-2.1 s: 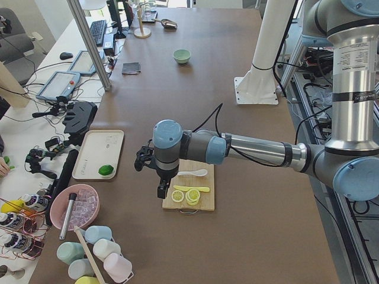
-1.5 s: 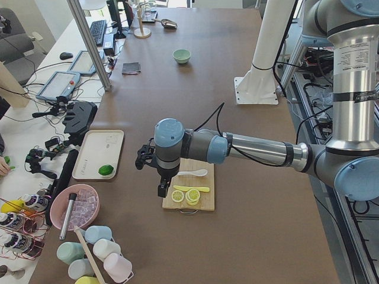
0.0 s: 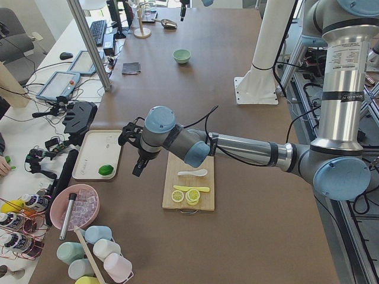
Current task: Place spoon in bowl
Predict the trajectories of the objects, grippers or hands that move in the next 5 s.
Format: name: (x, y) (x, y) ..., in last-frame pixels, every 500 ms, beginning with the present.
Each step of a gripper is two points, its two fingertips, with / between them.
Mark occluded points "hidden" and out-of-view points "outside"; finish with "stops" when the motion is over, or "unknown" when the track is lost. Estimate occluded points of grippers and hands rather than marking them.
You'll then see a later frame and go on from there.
green bowl: (182, 56) (182, 56) (181, 57) (180, 63) (181, 77) (181, 82) (181, 86) stops
robot's left gripper: (138, 172)/(148, 154) (141, 168)/(151, 151) (142, 168)/(152, 151) (143, 167)/(153, 150) (143, 167)/(153, 150) (144, 166)/(154, 150) (156, 159)/(160, 142) (174, 171)/(174, 155) (182, 179)/(182, 164) (185, 179)/(186, 168) (186, 179)/(187, 171)
robot's right gripper: (181, 25)/(181, 20) (179, 49)/(182, 45) (182, 57)/(184, 53) (183, 62)/(183, 62) (183, 76)/(184, 76) (181, 88)/(183, 86) (167, 72)/(172, 67) (162, 40)/(164, 36) (167, 20)/(167, 16) (175, 14)/(174, 9) (177, 13)/(175, 9)

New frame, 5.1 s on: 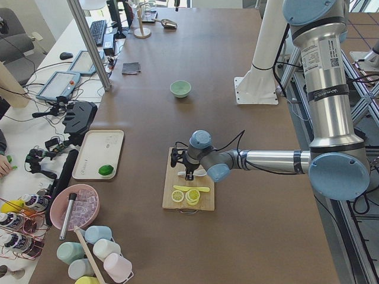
white spoon: (194, 173) (187, 145) (181, 117) (176, 95) (176, 94) (175, 92) (175, 91) hidden hidden (175, 91) (175, 91)
robot's left gripper: (186, 179)/(187, 172) (182, 167)/(182, 164) (169, 128)/(168, 126) (173, 94)/(173, 92) (173, 89)/(172, 87) (173, 94)/(171, 83) (167, 111)/(167, 99) (150, 150)/(157, 136) (153, 197)/(163, 178) (169, 211)/(176, 191) (176, 203)/(181, 181)
robot's right gripper: (177, 13)/(175, 9) (177, 13)/(175, 9) (178, 13)/(177, 9) (178, 13)/(177, 9) (179, 13)/(178, 8) (179, 12)/(178, 7) (182, 7)/(182, 3) (188, 3)/outside outside stops

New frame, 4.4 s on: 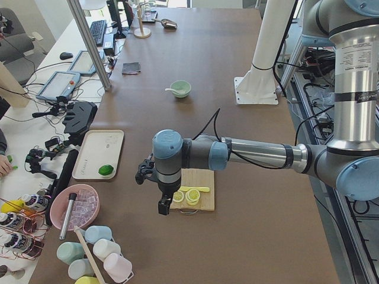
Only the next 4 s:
robot's left gripper: (166, 212)/(174, 192) (175, 203)/(181, 182) (182, 201)/(187, 179) (183, 202)/(188, 180) (181, 207)/(186, 185) stops

